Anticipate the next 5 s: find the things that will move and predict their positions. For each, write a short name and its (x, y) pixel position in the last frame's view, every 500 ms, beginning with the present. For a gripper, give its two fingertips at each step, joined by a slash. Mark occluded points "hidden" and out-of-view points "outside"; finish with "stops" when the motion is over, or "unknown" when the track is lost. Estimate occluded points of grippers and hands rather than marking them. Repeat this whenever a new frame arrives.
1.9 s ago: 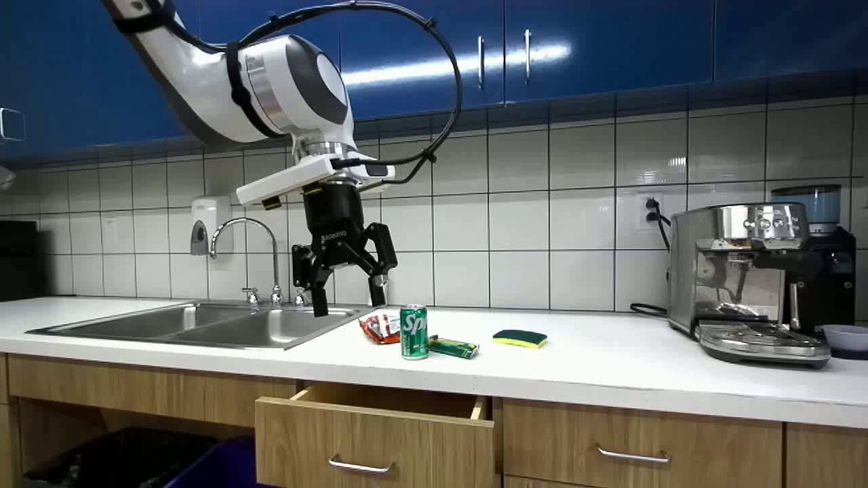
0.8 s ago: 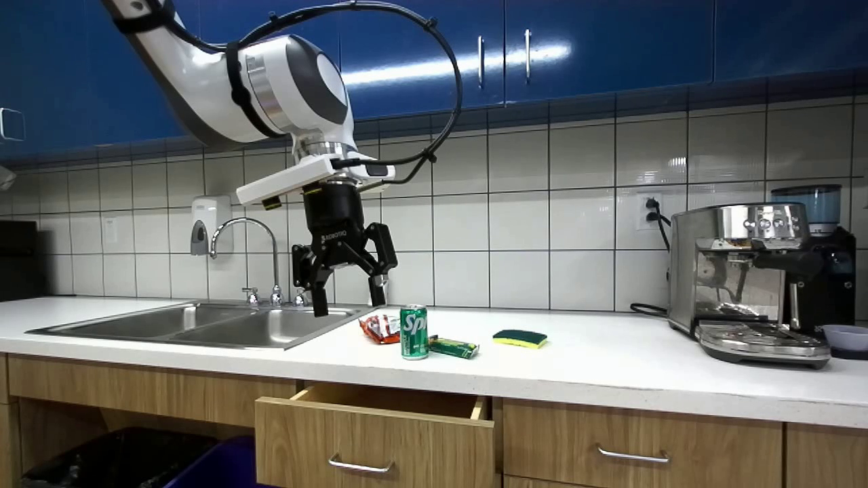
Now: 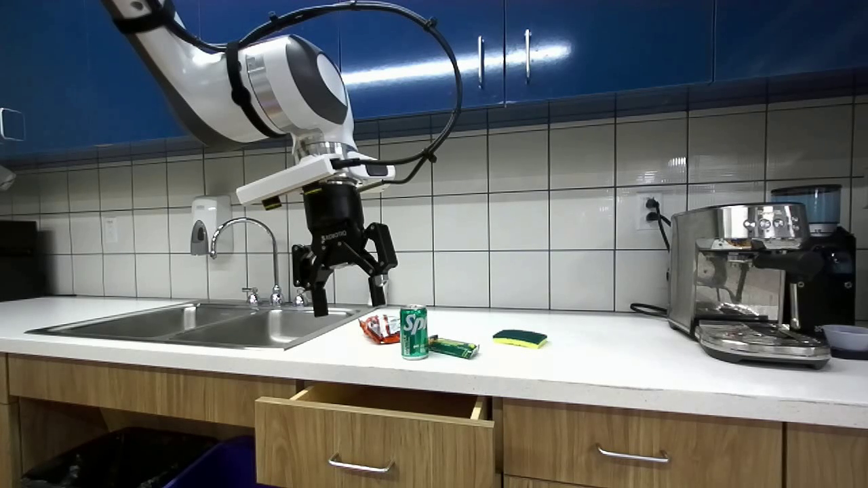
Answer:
gripper: (379, 306)/(324, 316) (380, 308)/(325, 317) (387, 316)/(334, 324) (390, 324)/(339, 330) (390, 329)/(339, 335) (395, 343)/(345, 348) (403, 352)/(354, 357) (403, 355)/(354, 360) (403, 355)/(354, 360) (403, 356)/(354, 360) (405, 364)/(358, 368)

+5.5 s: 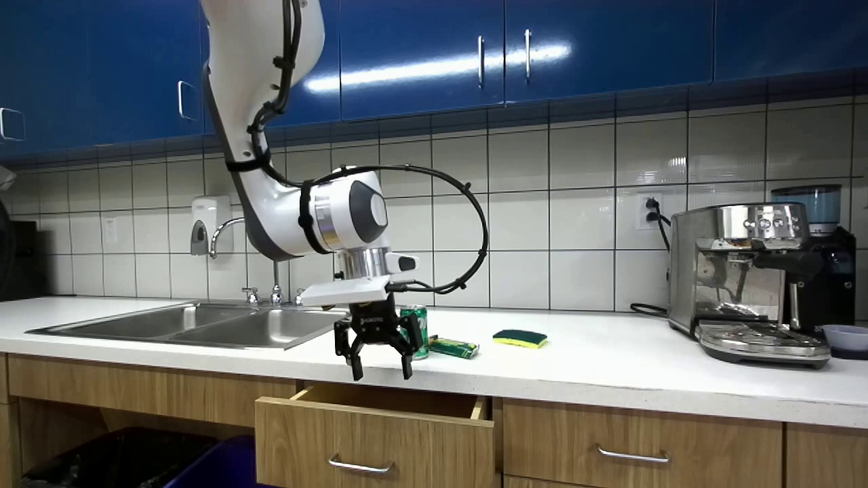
gripper: (407, 377)/(360, 379) (409, 382)/(362, 386) (409, 390)/(363, 392) (407, 398)/(362, 397) (407, 407)/(361, 406) (407, 413)/(361, 412) (405, 416)/(358, 414) (403, 419)/(356, 416) stops

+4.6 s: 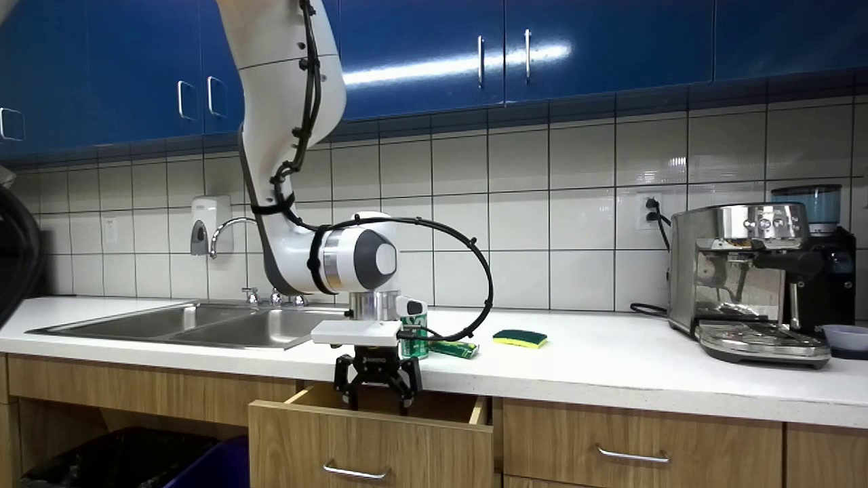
wooden drawer: (376, 442) (373, 443) (369, 446) (365, 450) (360, 453) stops
gripper: (402, 420)/(354, 418) (399, 424)/(350, 422) (393, 432)/(343, 429) (384, 441)/(331, 437) (377, 448)/(323, 444) (375, 451)/(320, 447) (368, 455)/(312, 451) (365, 457)/(309, 452) (364, 449)/(309, 445) (368, 419)/(314, 416) (371, 398)/(318, 396)

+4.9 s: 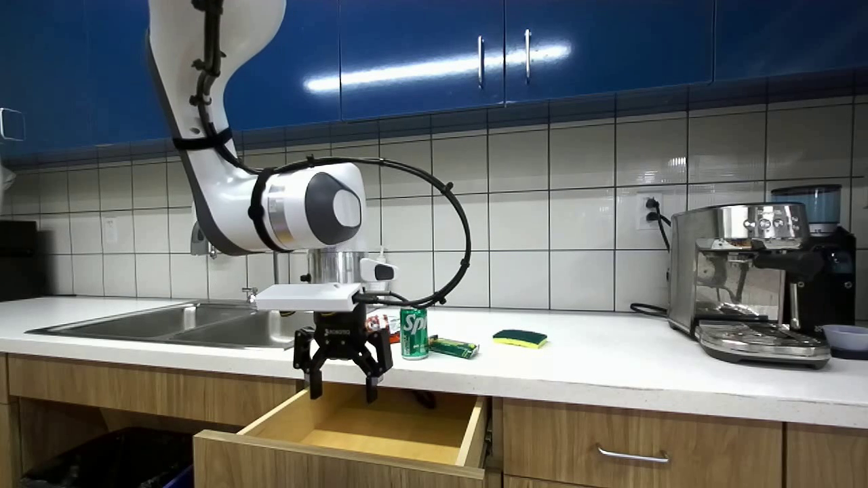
gripper: (370, 401)/(317, 398) (376, 378)/(324, 378) (382, 365)/(330, 367) (392, 350)/(342, 353) (409, 332)/(361, 335) (424, 323)/(378, 326) (432, 318)/(388, 322) (432, 315)/(389, 320) (432, 315)/(391, 320) (434, 316)/(393, 321) (428, 324)/(401, 327)

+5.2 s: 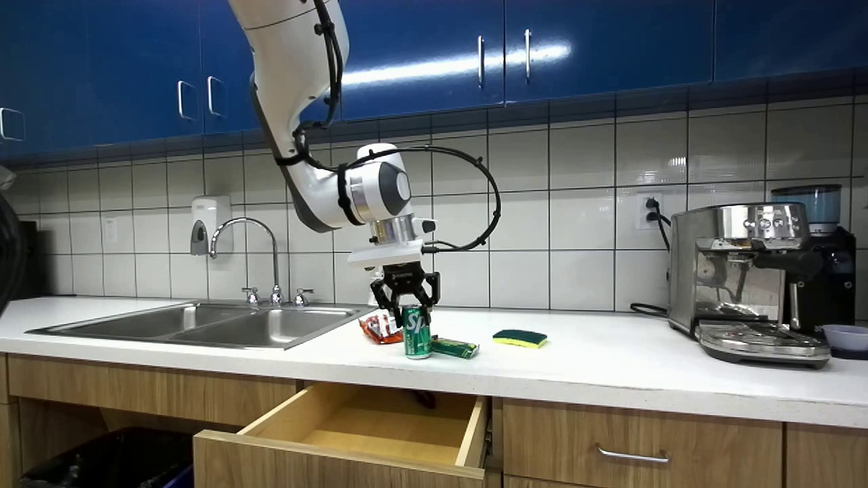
green Sprite can: (416, 332) (416, 332) (416, 332) (418, 332) (418, 332) (418, 332) (418, 332) (416, 332) (406, 331) (395, 333) (386, 342)
gripper: (427, 324)/(401, 327) (427, 324)/(401, 327) (426, 324)/(400, 327) (432, 320)/(393, 325) (434, 318)/(394, 323) (435, 317)/(397, 322) (430, 322)/(404, 326) (429, 322)/(402, 326) (418, 321)/(390, 325) (409, 323)/(380, 328) (400, 332)/(370, 335)

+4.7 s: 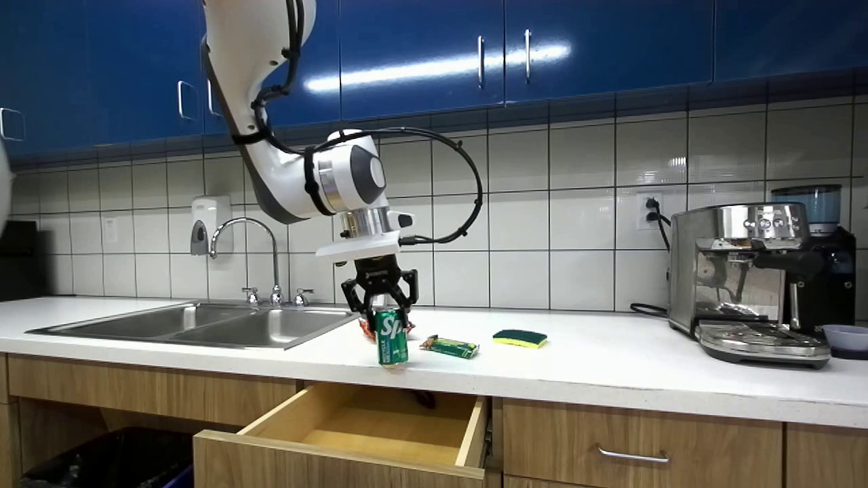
green Sprite can: (391, 336) (382, 348) (374, 368) (370, 386) (373, 398) (377, 407) (381, 417) (384, 424) (384, 430) stops
gripper: (405, 327)/(375, 331) (396, 337)/(365, 340) (387, 360)/(356, 362) (383, 376)/(351, 378) (387, 390)/(355, 390) (390, 403)/(358, 403) (395, 411)/(364, 411) (400, 418)/(369, 417) (397, 426)/(367, 426) (396, 426)/(365, 426) (403, 419)/(357, 419)

